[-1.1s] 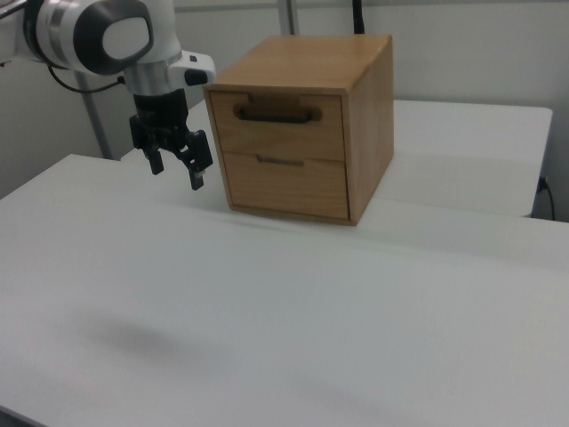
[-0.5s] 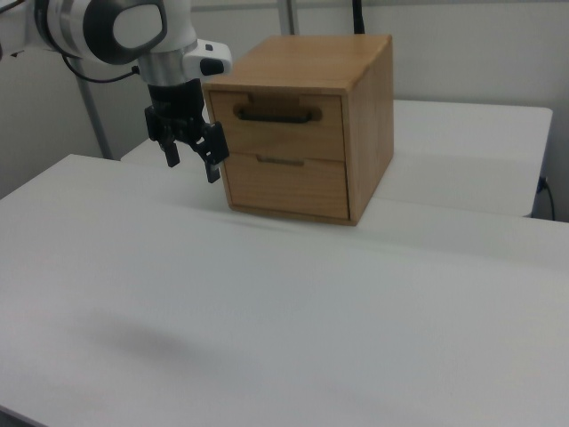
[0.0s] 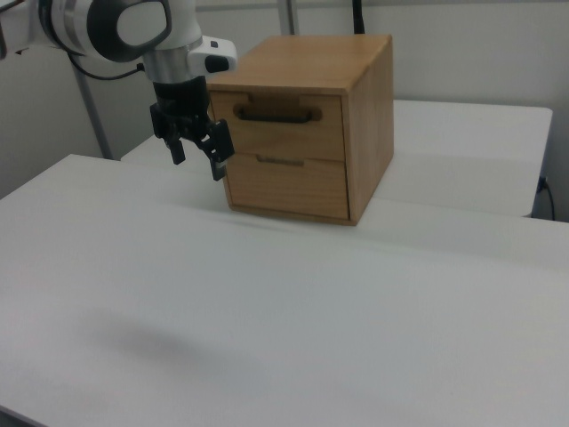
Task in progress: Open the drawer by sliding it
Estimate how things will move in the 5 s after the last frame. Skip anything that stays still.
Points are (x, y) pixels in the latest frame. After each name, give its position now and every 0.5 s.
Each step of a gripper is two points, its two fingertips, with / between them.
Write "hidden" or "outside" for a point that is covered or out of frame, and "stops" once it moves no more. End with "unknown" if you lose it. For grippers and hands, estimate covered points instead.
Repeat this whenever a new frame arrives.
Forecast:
wooden drawer with black handle: (279, 125) (279, 125) (279, 125) (279, 125) (279, 125) (279, 126) (278, 127) (277, 129) (265, 142) (253, 155) (246, 163)
gripper: (220, 178)/(184, 163) (215, 174)/(179, 161) (235, 153)/(217, 126) (245, 139)/(247, 102) (254, 129)/(259, 93) (270, 126)/(273, 104) (281, 125)/(283, 116) (277, 129)/(278, 122) (254, 152)/(255, 145) (232, 172)/(233, 165) (213, 188)/(215, 174)

